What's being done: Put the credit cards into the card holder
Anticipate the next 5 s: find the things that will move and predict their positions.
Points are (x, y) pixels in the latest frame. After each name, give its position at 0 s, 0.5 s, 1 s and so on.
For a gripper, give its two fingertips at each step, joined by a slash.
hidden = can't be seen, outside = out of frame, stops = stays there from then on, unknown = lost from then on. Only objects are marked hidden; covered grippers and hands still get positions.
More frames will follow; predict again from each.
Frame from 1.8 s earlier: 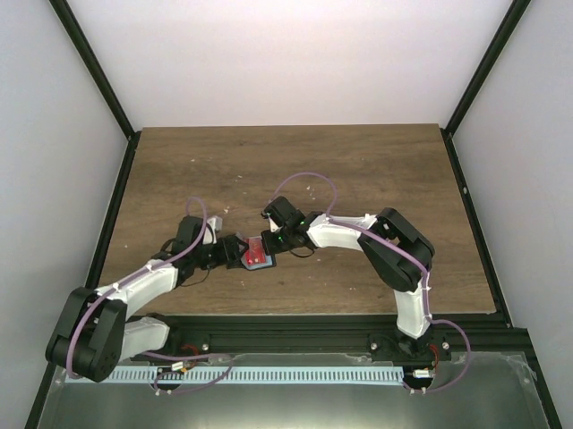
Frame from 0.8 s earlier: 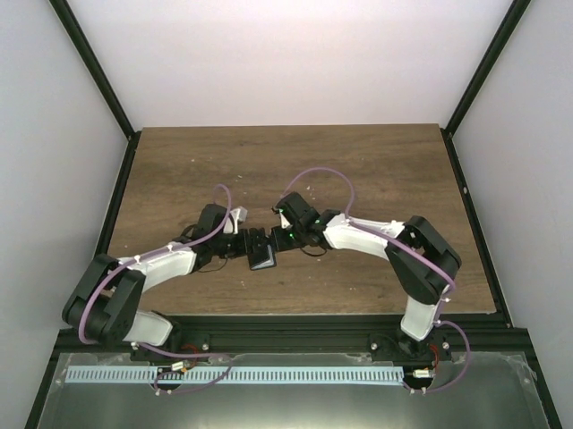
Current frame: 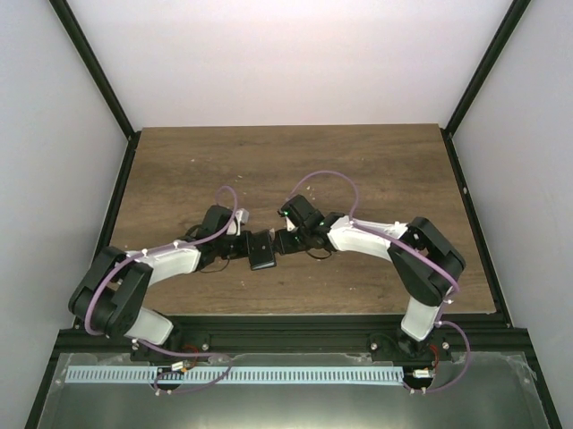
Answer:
robot's right gripper: (275, 245)/(286, 243) (273, 244)/(288, 241) (281, 240)/(295, 236) (290, 235)/(303, 232) (292, 233)/(293, 233) (285, 234)/(285, 234) (275, 238)/(275, 238) (272, 238)/(272, 238) (271, 239)/(271, 239) (269, 239)/(269, 239) (266, 239)/(266, 239)

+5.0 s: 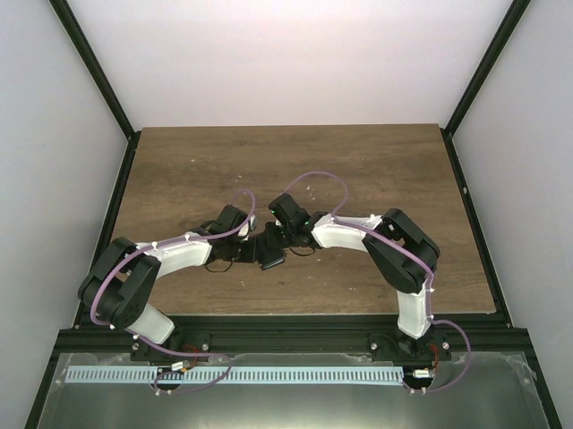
robot's left gripper: (259, 254)/(261, 254) (259, 253)/(261, 253) (260, 253)/(261, 253) (260, 253)/(262, 253) (260, 253)/(262, 253) (260, 253)/(262, 253) (260, 253)/(261, 253) (260, 253)/(261, 253) (260, 253)/(261, 253) (259, 253)/(261, 253) (238, 227)/(261, 227)
robot's right gripper: (266, 239)/(266, 239) (269, 239)/(269, 239) (269, 240)/(269, 240) (270, 238)/(270, 238) (269, 239)/(270, 239) (269, 241)/(269, 241) (270, 242)/(270, 242) (269, 243)/(269, 243) (272, 247)/(272, 247) (264, 249)/(268, 249) (266, 221)/(296, 217)

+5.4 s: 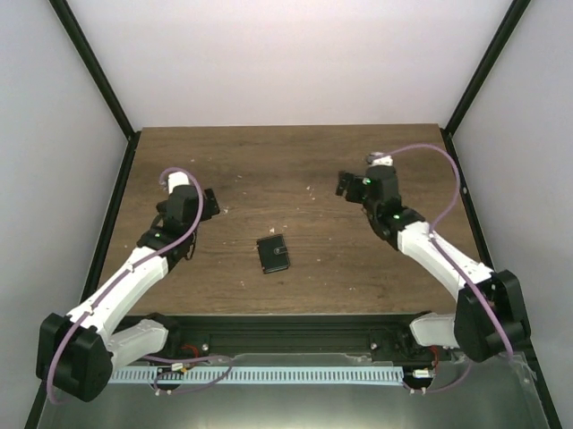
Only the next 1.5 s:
robot's left gripper: (176, 199)/(208, 190) (148, 227)/(180, 217) (143, 207)/(173, 198) (159, 199)/(190, 196)
robot's right gripper: (341, 173)/(373, 179) (371, 213)/(405, 215) (375, 200)/(408, 199) (370, 201)/(402, 197)

